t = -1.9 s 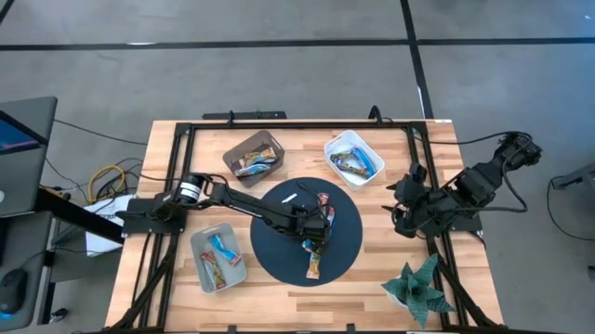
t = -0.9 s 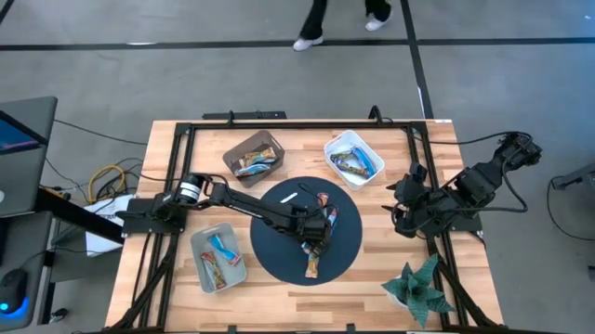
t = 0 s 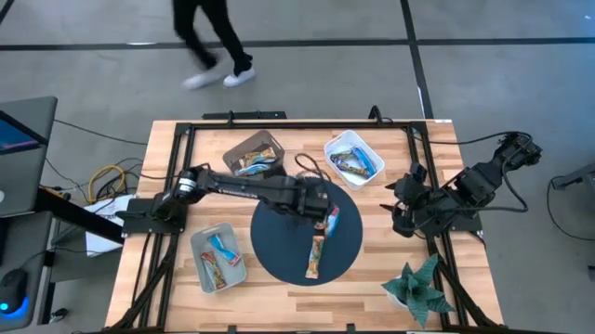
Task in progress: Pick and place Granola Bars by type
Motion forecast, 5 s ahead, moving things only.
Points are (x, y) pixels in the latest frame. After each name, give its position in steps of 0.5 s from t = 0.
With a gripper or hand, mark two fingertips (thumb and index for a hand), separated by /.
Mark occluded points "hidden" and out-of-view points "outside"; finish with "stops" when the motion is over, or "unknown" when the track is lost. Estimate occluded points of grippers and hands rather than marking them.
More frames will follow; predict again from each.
blue granola bar: (299, 214) (284, 188) (265, 179) (250, 170) (249, 167) stops
robot's left gripper: (285, 192)/(288, 198) (278, 167)/(280, 173) (253, 161)/(254, 167) (243, 153)/(247, 162) (245, 154)/(251, 166) (243, 179)/(252, 193) (247, 197)/(256, 211) (248, 199)/(257, 212) (253, 200)/(262, 213) (255, 205)/(264, 218) (255, 204)/(264, 218)
robot's right gripper: (381, 205)/(385, 189) (377, 207)/(383, 191) (373, 207)/(379, 192) (364, 203)/(371, 188) (357, 207)/(363, 191) (343, 217)/(348, 202) (327, 212)/(335, 201) (332, 213)/(339, 202) (321, 221)/(326, 209) (329, 211)/(335, 199) (326, 211)/(331, 198)

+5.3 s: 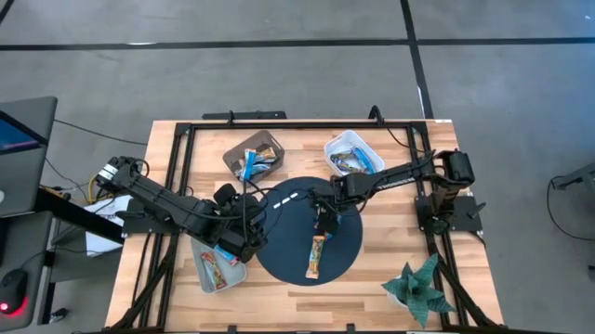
blue and red granola bar: (334, 222) (333, 222) (332, 223) (324, 223) (290, 222) (271, 239) (264, 251) stops
passerby's hand: outside outside outside outside (578, 182)/(570, 176) (507, 76)/(497, 71) (424, 30)/(417, 27) (341, 10)/(336, 7) outside outside (71, 5)/(66, 2)
robot's left gripper: (255, 204)/(264, 218) (255, 206)/(264, 220) (255, 206)/(264, 220) (255, 204)/(264, 218) (254, 201)/(263, 214) (250, 204)/(259, 217) (247, 209)/(256, 223) (259, 223)/(268, 236) (263, 236)/(270, 249) (261, 247)/(266, 260) (259, 248)/(264, 261)
robot's right gripper: (323, 215)/(326, 201) (344, 226)/(343, 211) (342, 230)/(339, 217) (343, 227)/(342, 224) (292, 226)/(292, 224) (273, 241)/(272, 234) (290, 231)/(288, 215) (320, 214)/(316, 197) (355, 205)/(352, 186) (364, 203)/(362, 184) (360, 206)/(358, 187)

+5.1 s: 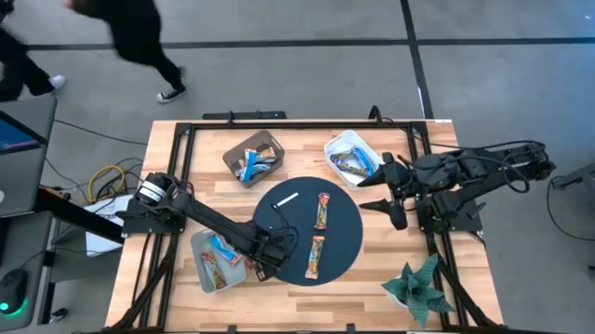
robot's left gripper: (258, 248)/(264, 261) (260, 251)/(263, 258) (265, 253)/(267, 257) (242, 239)/(245, 242) (219, 253)/(222, 255) (210, 253)/(220, 260) (237, 238)/(248, 249) (238, 237)/(248, 248) (235, 241)/(247, 251) stops
robot's right gripper: (359, 206)/(357, 187) (358, 207)/(357, 188) (358, 206)/(357, 188) (358, 207)/(357, 188) (360, 209)/(357, 190) (359, 210)/(356, 191) (331, 230)/(326, 212) (326, 248)/(317, 234) (319, 263)/(308, 250) stops

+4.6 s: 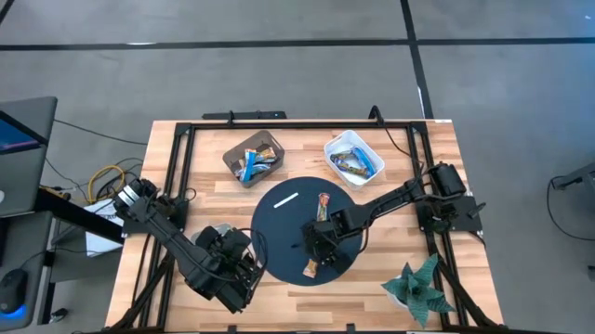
orange granola bar: (316, 256) (316, 254) (303, 241) (293, 215) (288, 198) (288, 212) stops
robot's left gripper: (234, 243)/(246, 253) (235, 242)/(246, 253) (235, 242)/(246, 253) (235, 242)/(246, 253) (235, 241)/(247, 252) (241, 231)/(253, 241) (275, 204)/(280, 217) (290, 191)/(290, 204) (287, 196)/(287, 209) (295, 197)/(295, 209) (292, 202)/(292, 214)
robot's right gripper: (321, 262)/(310, 250) (319, 257)/(314, 252) (311, 253)/(310, 250) (292, 215)/(291, 212) (289, 193)/(288, 188) (293, 196)/(292, 183) (329, 191)/(327, 178) (371, 201)/(368, 188) (384, 208)/(383, 195) (378, 209)/(377, 196) (377, 207)/(377, 195)

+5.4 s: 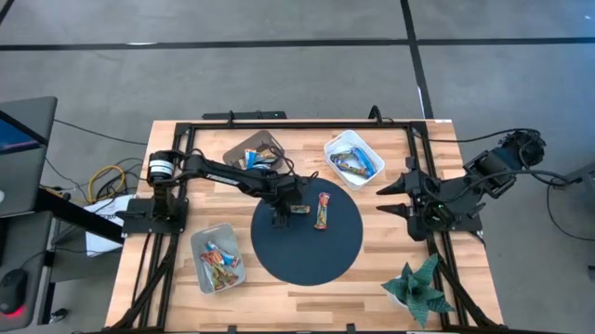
orange granola bar: (289, 210) (288, 194) (275, 172) (258, 159) stops
robot's left gripper: (292, 204)/(291, 212) (294, 204)/(294, 207) (275, 164)/(276, 168) (259, 149)/(260, 152) (257, 150)/(263, 158) (260, 169)/(266, 179) (252, 203)/(256, 215) (245, 217)/(249, 229) (249, 225)/(255, 237) stops
robot's right gripper: (377, 207)/(377, 194) (377, 206)/(377, 193) (377, 203)/(378, 191) (377, 203)/(378, 191) (372, 200)/(373, 188) (345, 204)/(344, 193) (329, 212)/(325, 203) (327, 217)/(322, 209) (322, 216)/(314, 208) (326, 216)/(320, 210) (325, 215)/(324, 213)

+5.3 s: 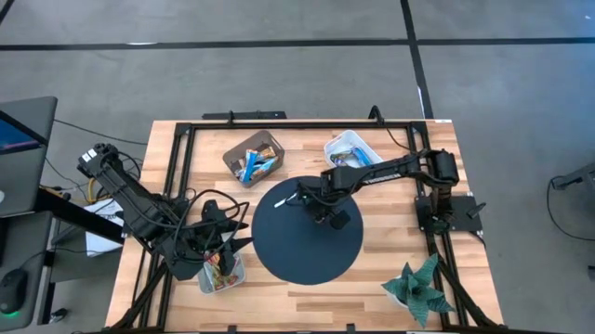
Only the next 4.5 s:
red and brown granola bar: (320, 207) (297, 221) (274, 236) (270, 240) stops
robot's left gripper: (250, 226)/(254, 238) (249, 224)/(255, 236) (249, 222)/(254, 234) (247, 221)/(253, 233) (245, 227)/(252, 236) (253, 235)/(263, 240) (266, 239)/(276, 244) stops
robot's right gripper: (319, 211)/(319, 211) (281, 227)/(281, 227) (269, 241)/(269, 241) (272, 242)/(269, 235) (291, 227)/(288, 213) (310, 208)/(309, 195) (326, 195)/(325, 181) (338, 197)/(337, 183) (344, 196)/(343, 184) (344, 194)/(343, 182)

